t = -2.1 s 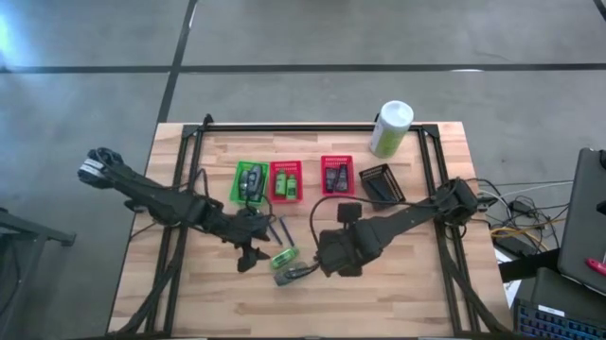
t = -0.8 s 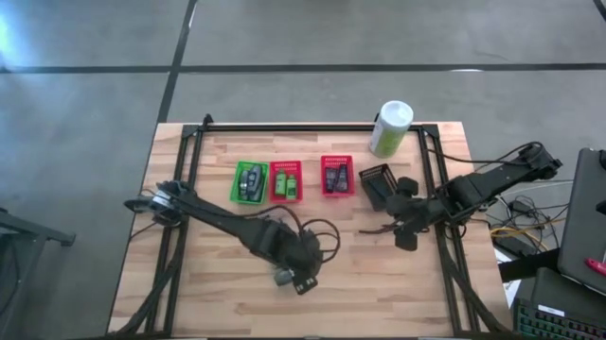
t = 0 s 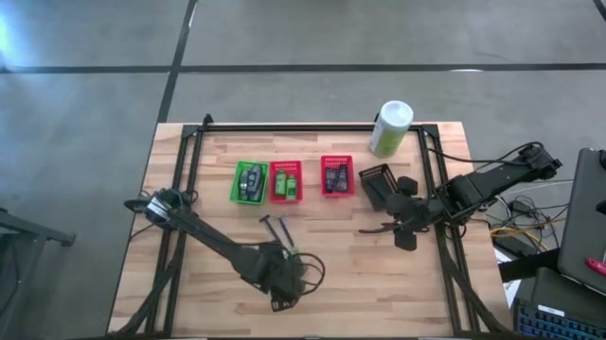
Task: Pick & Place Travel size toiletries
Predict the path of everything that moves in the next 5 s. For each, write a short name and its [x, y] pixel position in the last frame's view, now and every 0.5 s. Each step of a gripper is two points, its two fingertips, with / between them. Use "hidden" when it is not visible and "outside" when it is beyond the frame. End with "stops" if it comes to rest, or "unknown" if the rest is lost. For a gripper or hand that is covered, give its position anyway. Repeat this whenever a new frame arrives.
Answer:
grey toiletry bottle: hidden [291, 274] [294, 272] [293, 270] [296, 265] [278, 232] hidden hidden hidden hidden [259, 180]
robot's left gripper: [283, 267]/[287, 287] [286, 268]/[291, 288] [284, 266]/[291, 284] [282, 264]/[289, 280] [291, 266]/[295, 280] [266, 233]/[276, 243] [245, 181]/[257, 185] [236, 178]/[248, 181] [242, 179]/[254, 182] [245, 177]/[259, 184] [269, 225]/[268, 243]
robot's right gripper: [382, 225]/[383, 209] [382, 224]/[383, 207] [381, 223]/[383, 203] [381, 223]/[383, 201] [381, 224]/[383, 200] [380, 219]/[383, 198] [373, 212]/[378, 193] [371, 200]/[378, 184] stops

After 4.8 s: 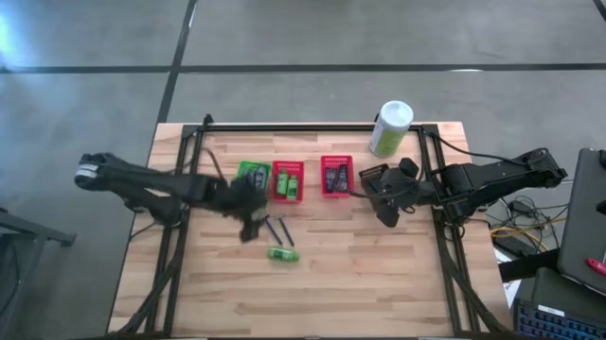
green toiletry bottle: [283, 255] [283, 255] [283, 256] [283, 258] [284, 252] [288, 219] [284, 182] stops
robot's left gripper: [263, 204]/[267, 221] [284, 241]/[281, 259] [287, 247]/[284, 264] [286, 249]/[283, 266] [286, 252]/[285, 262] [288, 214]/[295, 222] [280, 171]/[289, 172] [280, 176]/[289, 177] [282, 173]/[295, 175] [288, 204]/[291, 220] [282, 230]/[275, 246]
robot's right gripper: [371, 198]/[378, 183] [371, 202]/[379, 184] [371, 209]/[379, 189] [371, 209]/[379, 189] [372, 207]/[378, 190] [372, 206]/[378, 191] [372, 202]/[378, 189] [371, 203]/[378, 188] [371, 204]/[379, 186] [370, 214]/[377, 193] [369, 214]/[376, 195]

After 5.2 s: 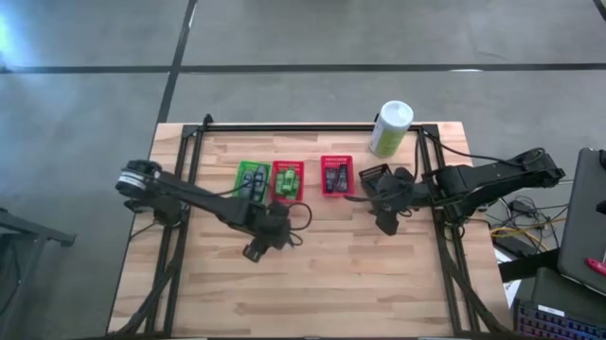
blue disposable razor: hidden [272, 230] [270, 230] [269, 229] [272, 226] [289, 215] [306, 205] [319, 198] [320, 203] stops
robot's left gripper: [280, 231]/[272, 245] [278, 230]/[269, 241] [273, 225]/[267, 232] [270, 224]/[266, 228] [271, 225]/[270, 226] [292, 209]/[291, 211] [310, 193]/[310, 195] [315, 196]/[315, 198] [316, 201]/[316, 203] stops
robot's right gripper: [369, 212]/[376, 195] [370, 211]/[379, 193] [370, 210]/[379, 192] [370, 208]/[378, 192] [370, 207]/[378, 192] [359, 217]/[364, 198] [345, 209]/[348, 188] [335, 210]/[338, 189] [327, 210]/[330, 192] [328, 207]/[329, 196] [327, 208]/[328, 202]

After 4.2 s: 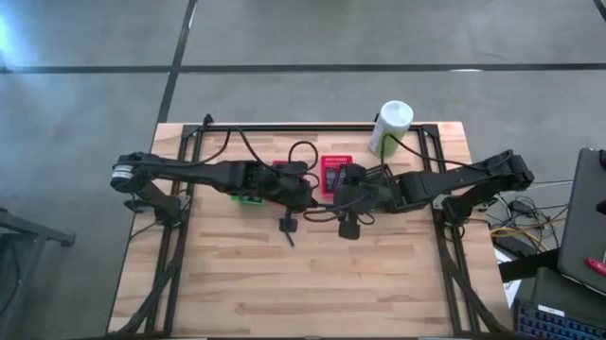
blue disposable razor: [320, 205] [321, 203] [321, 202] [330, 198] [364, 190] [381, 186] [381, 185] [381, 185] [381, 186] [381, 186] hidden
robot's left gripper: [316, 202]/[316, 204] [316, 201]/[316, 204] [316, 201]/[316, 204] [317, 192]/[316, 208] [308, 186]/[307, 205] [309, 185]/[309, 203] [309, 183]/[309, 201] [309, 182]/[310, 200] [288, 204]/[284, 221] [288, 221]/[277, 234] [291, 226]/[281, 236]
robot's right gripper: [326, 208]/[328, 193] [328, 207]/[329, 197] [328, 207]/[328, 203] [337, 201]/[338, 199] [371, 190]/[372, 188] [388, 188]/[390, 188] [388, 181]/[391, 180] [383, 189]/[392, 185] [384, 192]/[398, 183] [378, 189]/[391, 177] [371, 194]/[383, 182]

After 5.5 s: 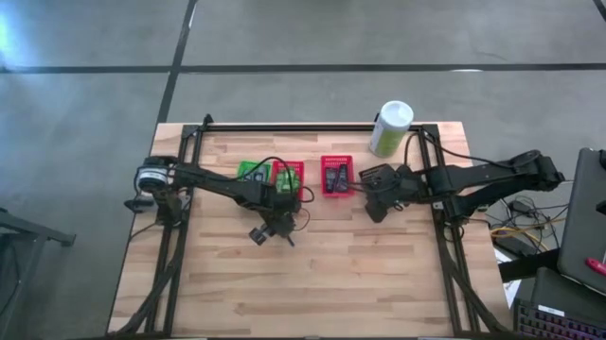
blue disposable razor: [284, 231] [290, 225] [321, 208] [325, 210] [328, 214] [329, 217] [330, 216] [334, 214] [357, 201] [387, 193] [385, 191]
robot's left gripper: [286, 227]/[281, 232] [289, 224]/[287, 226] [318, 206]/[317, 208] [322, 209]/[322, 212] [327, 210]/[326, 212] [326, 217]/[326, 219] [328, 215]/[327, 217] [329, 213]/[328, 218] [325, 196]/[323, 215] [321, 194]/[320, 213] [321, 190]/[320, 209]
robot's right gripper: [366, 198]/[376, 187] [368, 206]/[376, 195] [356, 221]/[363, 209] [351, 220]/[353, 202] [339, 226]/[342, 205] [338, 223]/[340, 208] [338, 220]/[339, 213] [339, 218]/[339, 216] [366, 204]/[367, 202] [394, 194]/[396, 194] [390, 189]/[392, 188]

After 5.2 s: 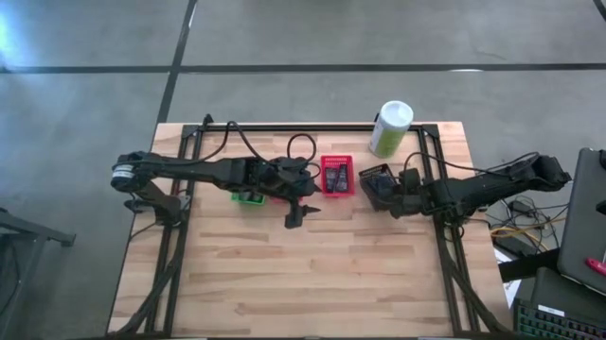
robot's left gripper: [321, 190]/[320, 209] [321, 190]/[320, 208] [317, 188]/[318, 206] [317, 200]/[315, 217] [310, 208]/[305, 222] [274, 186]/[271, 199] [254, 189]/[248, 203] [245, 189]/[238, 203] [242, 198]/[237, 216] [237, 195]/[234, 214] [240, 191]/[238, 208]
robot's right gripper: [391, 187]/[394, 186] [383, 195]/[395, 190] [376, 185]/[389, 172] [376, 197]/[382, 179] [385, 217]/[380, 204] [387, 219]/[381, 207] [383, 221]/[379, 211] stops

